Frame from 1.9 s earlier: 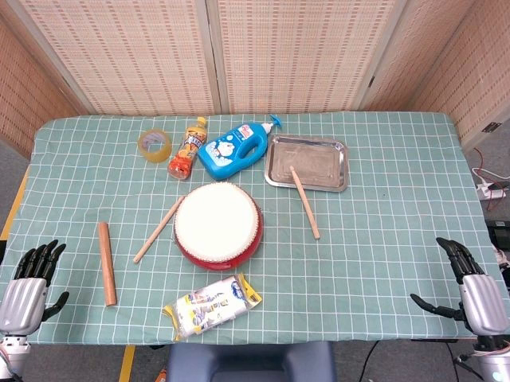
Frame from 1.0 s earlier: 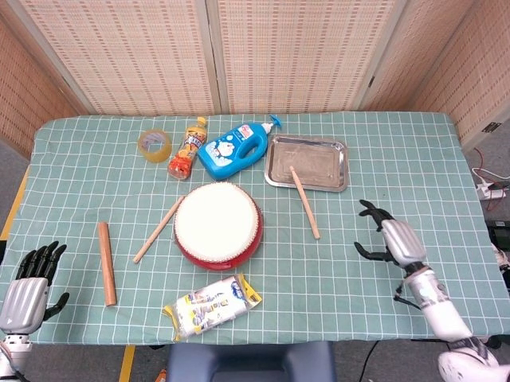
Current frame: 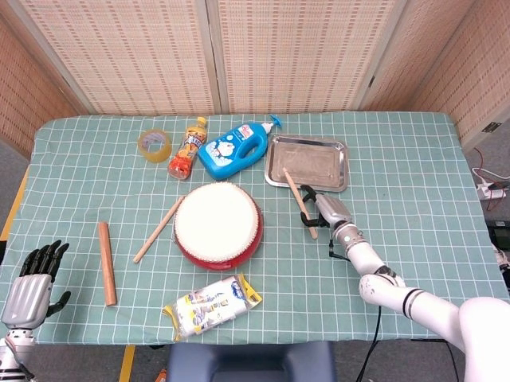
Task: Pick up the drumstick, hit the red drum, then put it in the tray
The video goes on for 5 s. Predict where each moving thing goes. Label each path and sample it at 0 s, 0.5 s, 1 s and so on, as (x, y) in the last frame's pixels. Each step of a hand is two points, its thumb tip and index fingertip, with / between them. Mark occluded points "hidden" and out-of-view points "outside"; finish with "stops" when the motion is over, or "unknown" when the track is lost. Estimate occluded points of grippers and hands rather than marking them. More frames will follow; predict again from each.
light wooden drumstick: (300, 203) (283, 214) (281, 215) (281, 215) (282, 215) (284, 213) (282, 214) (289, 214) (312, 233) (319, 243) (320, 246)
left robot hand: (69, 292)/(69, 244) (66, 295)/(65, 246) (69, 296)/(67, 247) (65, 299)/(63, 251) (63, 300)/(61, 252) (64, 300)/(61, 252) (65, 301)/(61, 253) (66, 300)/(64, 252) (69, 299)/(68, 252) (66, 301)/(65, 253) (64, 303)/(62, 254)
right robot hand: (302, 213)/(300, 187) (285, 226)/(279, 197) (292, 239)/(292, 204) (294, 232)/(298, 212) (293, 233)/(297, 216) (297, 229)/(300, 220) (294, 233)/(298, 222) (303, 230)/(307, 222) (337, 235)/(334, 223) (319, 245)/(314, 230) (303, 253)/(298, 239)

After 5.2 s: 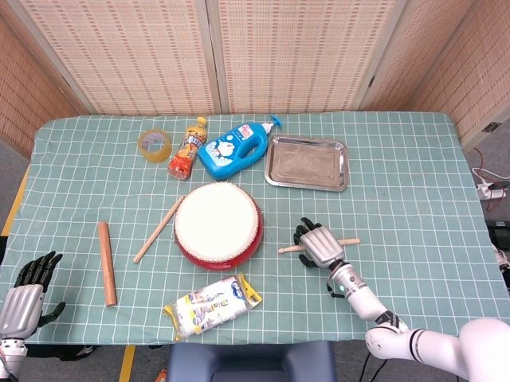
light wooden drumstick: (320, 246) (321, 248) (318, 248) (308, 243) (312, 226) (321, 211) (325, 211) (325, 216) (333, 231) (333, 222) (333, 217)
left robot hand: (64, 303)/(62, 255) (65, 304)/(62, 256) (65, 305)/(62, 256) (65, 305)/(64, 256) (67, 305)/(67, 255) (68, 305)/(69, 256) stops
right robot hand: (300, 255)/(296, 243) (300, 253)/(301, 245) (299, 251)/(300, 243) (296, 239)/(295, 226) (311, 217)/(302, 202) (320, 209)/(308, 197) (317, 215)/(304, 205) (312, 225)/(299, 216) (313, 233)/(302, 227) (312, 228)/(305, 224) (311, 222)/(307, 215)

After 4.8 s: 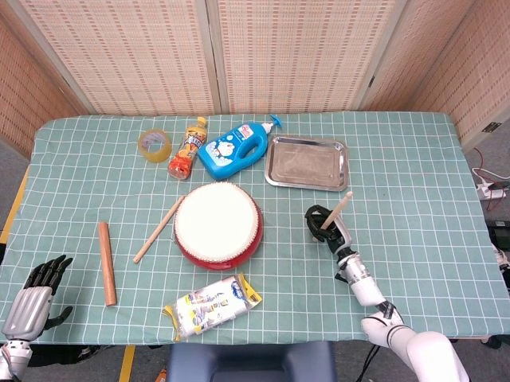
light wooden drumstick: (332, 217) (333, 216) (338, 210) (325, 212) (288, 208) (268, 200) (261, 197) (260, 196) (261, 198) (261, 201) (259, 196)
right robot hand: (311, 224)/(306, 216) (312, 220)/(308, 213) (309, 219)/(317, 210) (303, 214)/(310, 209) (287, 211)/(287, 201) (272, 206)/(271, 194) (268, 204)/(267, 192) (267, 203)/(266, 191) (268, 205)/(267, 193) (267, 207)/(267, 195) (264, 203)/(263, 190)

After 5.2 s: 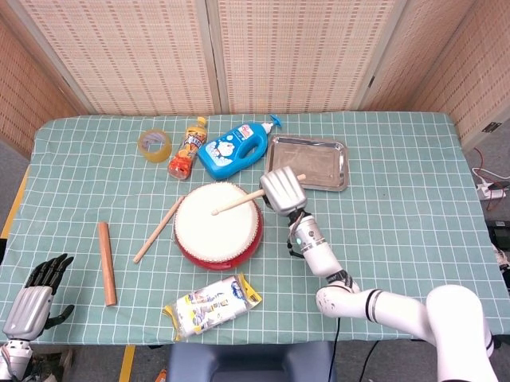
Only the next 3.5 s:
light wooden drumstick: (259, 194) (269, 200) (292, 176) (310, 169) (299, 169) (297, 160) stops
left robot hand: (73, 306)/(73, 257) (72, 307)/(72, 259) (73, 307)/(73, 259) (67, 310)/(66, 261) (64, 310)/(62, 261) (64, 308)/(63, 258) (66, 297)/(64, 248) (67, 286)/(65, 236)
right robot hand: (265, 201)/(263, 188) (277, 207)/(276, 195) (295, 183)/(297, 169) (311, 176)/(315, 164) (300, 178)/(304, 162) (304, 180)/(307, 150) (337, 196)/(341, 162) (406, 248)/(421, 199)

